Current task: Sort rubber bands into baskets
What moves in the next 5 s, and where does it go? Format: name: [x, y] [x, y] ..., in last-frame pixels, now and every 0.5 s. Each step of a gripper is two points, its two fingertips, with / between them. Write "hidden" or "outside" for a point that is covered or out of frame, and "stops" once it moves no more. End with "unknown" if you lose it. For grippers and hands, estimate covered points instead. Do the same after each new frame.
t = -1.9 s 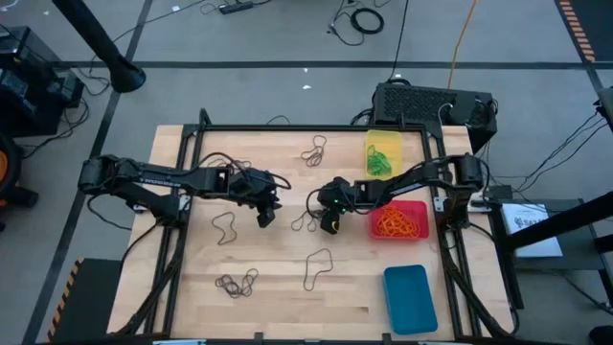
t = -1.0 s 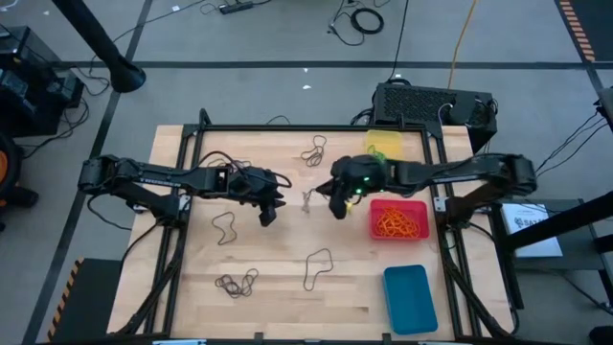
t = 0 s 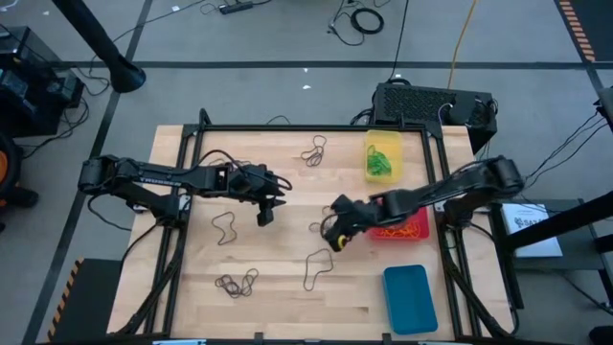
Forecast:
black rubber band: [323, 219] [312, 225] [293, 229] [315, 223] [333, 228] [315, 235] [295, 229] [288, 216] [282, 205] [286, 202] [290, 199]
black rubber band: [325, 221] [314, 226] [302, 226] [322, 221] [335, 229] [318, 236] [297, 231] [288, 221] [282, 213] [288, 211] [293, 208]
robot's left gripper: [285, 195]/[286, 202] [285, 195]/[286, 202] [285, 197]/[286, 204] [285, 197]/[286, 204] [285, 197]/[286, 204] [285, 196]/[286, 203] [284, 197]/[285, 205] [288, 199]/[288, 207] [291, 210]/[288, 216] stops
robot's right gripper: [329, 230]/[329, 230] [319, 239]/[319, 239] [296, 224]/[296, 224] [329, 209]/[329, 209] [336, 222]/[336, 222] [324, 247]/[324, 247] [290, 216]/[290, 216] [289, 204]/[289, 204] [289, 192]/[289, 192] [291, 187]/[291, 187] [292, 188]/[292, 188]

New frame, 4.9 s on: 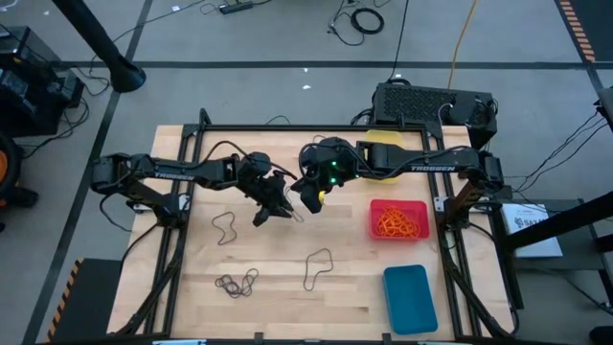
black rubber band: [289, 199] [293, 195] [313, 190] [349, 235] [378, 270] [402, 298] stops
black rubber band: [293, 210] [295, 203] [300, 194] [297, 206] [301, 215] [308, 222] stops
robot's left gripper: [293, 211]/[291, 217] [292, 207]/[292, 209] [292, 204]/[292, 204] [292, 217]/[292, 218] [300, 213]/[300, 215] [307, 210]/[307, 218] [316, 210]/[318, 216] [305, 216]/[308, 222] [270, 217]/[275, 223] [236, 256]/[236, 266] [241, 269]/[244, 278]
robot's right gripper: [292, 188]/[292, 188] [296, 186]/[296, 186] [315, 180]/[315, 180] [361, 218]/[361, 218] [395, 274]/[395, 274] [417, 290]/[417, 290] [421, 286]/[421, 286] [419, 289]/[421, 282] [369, 278]/[370, 267] [338, 247]/[341, 237] [335, 242]/[338, 233]

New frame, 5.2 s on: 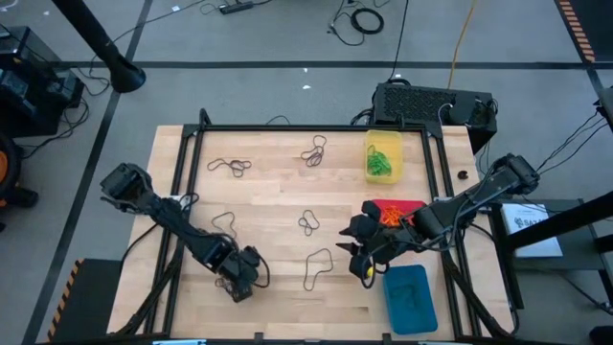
black rubber band: [238, 287] [238, 287] [245, 283] [263, 260] [278, 244] [288, 241] [291, 243] [299, 250] [325, 272] [347, 289] hidden
robot's left gripper: [245, 275]/[247, 284] [243, 280]/[244, 281] [246, 278]/[246, 278] [265, 258]/[265, 258] [286, 227]/[286, 227] [298, 232]/[298, 232] [298, 230]/[298, 230] [298, 230]/[298, 231] [297, 231]/[295, 239] [292, 229]/[291, 236] [300, 205]/[299, 211]
robot's right gripper: [337, 244]/[339, 234] [340, 245]/[342, 235] [339, 244]/[342, 235] [329, 246]/[332, 237] [310, 236]/[313, 227] [296, 232]/[300, 223] [288, 243]/[291, 235] [285, 240]/[286, 239] [312, 252]/[312, 252] [356, 297]/[356, 297] [395, 331]/[395, 331]

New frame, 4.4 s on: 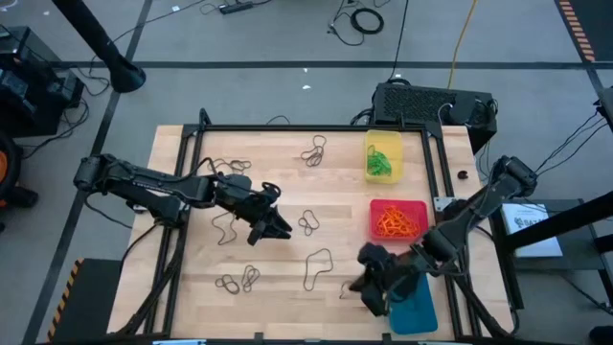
black rubber band: [347, 289] hidden hidden hidden hidden [406, 297] stops
robot's left gripper: [292, 232]/[290, 238] [298, 209]/[298, 215] [300, 198]/[301, 204] [300, 195]/[301, 201] [300, 195]/[301, 201] [298, 201]/[299, 206] [273, 208]/[276, 214] [249, 173]/[254, 180] [238, 164]/[244, 169] [243, 163]/[249, 168] [249, 161]/[250, 161]
robot's right gripper: [348, 286]/[348, 286] [388, 327]/[388, 327] [406, 322]/[406, 322] [407, 306]/[407, 306] [415, 292]/[415, 292] [415, 294]/[419, 292] [407, 294]/[413, 291] [352, 255]/[357, 253] [336, 215]/[338, 212] [335, 199]/[336, 196] [334, 200]/[336, 198]

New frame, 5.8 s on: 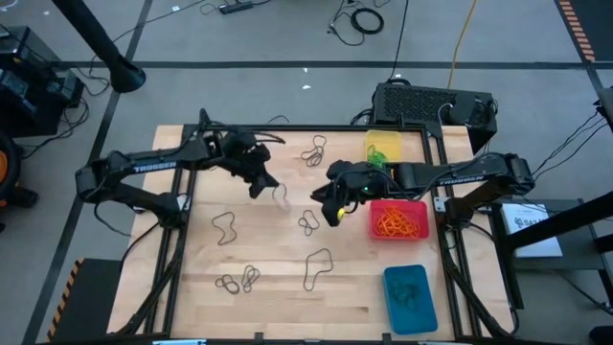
black rubber band: [280, 196] [283, 213] [291, 222] [299, 226] [312, 257] [366, 301] [391, 303] hidden [404, 294] hidden hidden
robot's left gripper: [278, 185]/[278, 185] [291, 208]/[291, 208] [290, 211]/[290, 211] [291, 207]/[291, 210] [288, 197]/[289, 204] [291, 192]/[292, 198] stops
robot's right gripper: [312, 197]/[313, 194] [293, 208]/[298, 198] [288, 221]/[296, 209] [293, 222]/[293, 222] [322, 262]/[322, 262] [367, 302]/[367, 302] [392, 310]/[393, 310] [407, 289]/[407, 289] [423, 289]/[423, 289] [415, 288]/[415, 287] [413, 292]/[417, 289]

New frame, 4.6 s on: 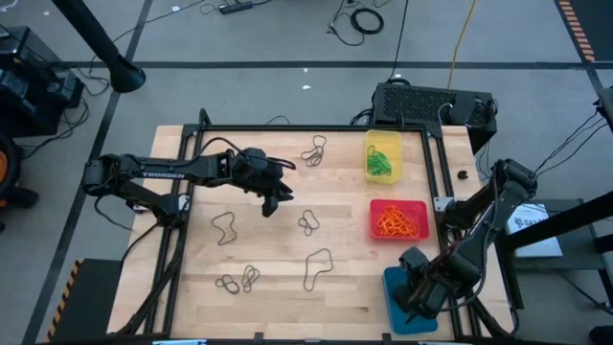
robot's left gripper: [292, 192]/[293, 198] [291, 193]/[292, 199] [288, 195]/[289, 201] [269, 204]/[271, 209] [255, 204]/[258, 209] [255, 199]/[259, 203] [257, 193]/[262, 197] [258, 197]/[262, 200] stops
robot's right gripper: [414, 289]/[415, 288] [413, 292]/[418, 289] [394, 268]/[399, 265] [330, 183]/[334, 181] [313, 146]/[317, 145] [315, 151]/[319, 150] [313, 157]/[317, 156] [315, 162]/[315, 162] [314, 158]/[315, 157] [310, 170]/[318, 166] [314, 170]/[314, 170]

